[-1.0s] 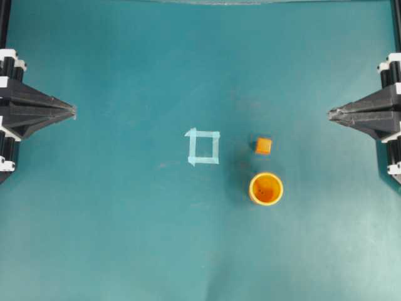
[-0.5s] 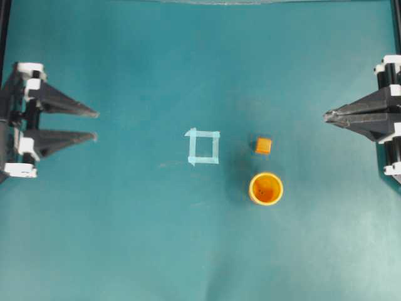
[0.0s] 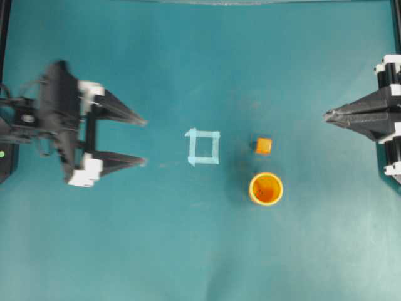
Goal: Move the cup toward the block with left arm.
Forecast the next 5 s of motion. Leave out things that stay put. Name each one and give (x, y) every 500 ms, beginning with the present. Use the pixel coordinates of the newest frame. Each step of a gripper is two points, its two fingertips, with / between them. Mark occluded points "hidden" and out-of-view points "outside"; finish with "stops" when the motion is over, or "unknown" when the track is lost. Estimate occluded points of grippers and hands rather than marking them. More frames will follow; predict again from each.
orange cup: (266, 189) (266, 189) (266, 189) (267, 188) (269, 185) (270, 181) (271, 176) (270, 153) (269, 127) (271, 129) (272, 130)
robot's left gripper: (146, 119)/(144, 164) (191, 151)/(189, 195) (215, 173)/(212, 214) (257, 177)/(254, 219) (269, 170)/(267, 212) (278, 177)/(276, 215) (276, 171)/(274, 205) (271, 120)/(275, 154) (273, 115)/(277, 149) (276, 117)/(281, 151) (276, 118)/(281, 153)

